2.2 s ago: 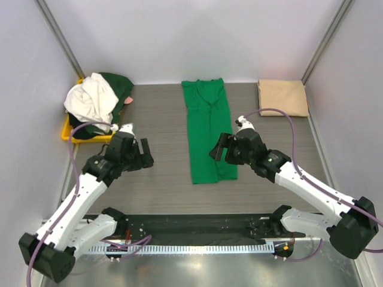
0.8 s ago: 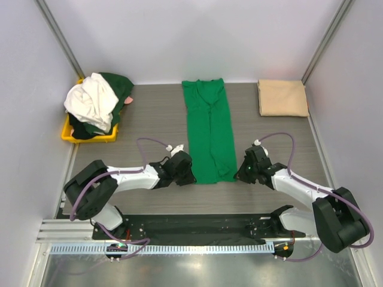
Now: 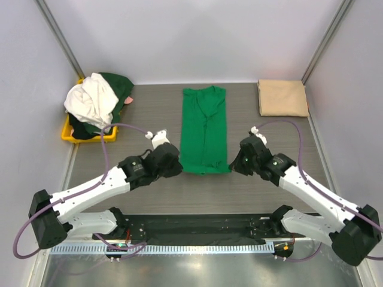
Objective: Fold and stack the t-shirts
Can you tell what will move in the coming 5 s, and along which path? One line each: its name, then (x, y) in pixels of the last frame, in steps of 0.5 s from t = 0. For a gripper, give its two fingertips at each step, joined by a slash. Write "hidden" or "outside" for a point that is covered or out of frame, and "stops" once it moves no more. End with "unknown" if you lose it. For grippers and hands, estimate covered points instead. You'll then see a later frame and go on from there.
bright green t-shirt: (205, 130) (205, 126) (204, 124) (204, 123) (204, 123) (204, 123) (205, 124) (204, 140) (204, 159) (205, 161) (202, 157)
robot's left gripper: (181, 166)/(181, 166) (180, 140)/(180, 140) (183, 125)/(183, 125) (179, 109)/(189, 105) (167, 142)/(179, 138) (174, 156)/(185, 152) (184, 153)/(184, 153) (190, 170)/(190, 170) (186, 191)/(187, 190) (178, 163)/(178, 162) (171, 135)/(179, 130)
robot's right gripper: (231, 167)/(231, 167) (230, 139)/(230, 140) (226, 128)/(226, 128) (221, 105)/(233, 111) (223, 141)/(236, 147) (222, 152)/(230, 157) (225, 154)/(225, 154) (231, 162)/(231, 162) (240, 176)/(240, 176) (234, 152)/(234, 152) (215, 113)/(227, 118)

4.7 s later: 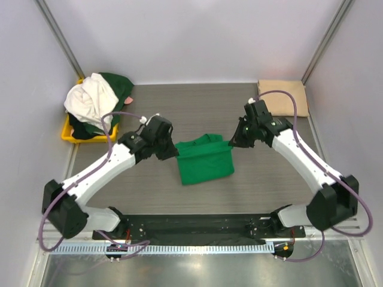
bright green t-shirt: (205, 160) (200, 154) (200, 154) (195, 158) (207, 147) (245, 110) (262, 95) (273, 89) (281, 86) (284, 94) (287, 97)
robot's left gripper: (177, 153)/(177, 153) (165, 134)/(178, 126) (152, 148)/(168, 142) (140, 161)/(157, 155) (133, 167)/(150, 162) stops
robot's right gripper: (231, 144)/(231, 144) (214, 108)/(228, 113) (217, 145)/(232, 151) (203, 142)/(210, 145) (212, 142)/(213, 142) (251, 90)/(252, 90) (265, 79)/(266, 79) (278, 75)/(279, 75) (288, 69)/(288, 69) (296, 81)/(297, 82) (294, 93)/(309, 99)

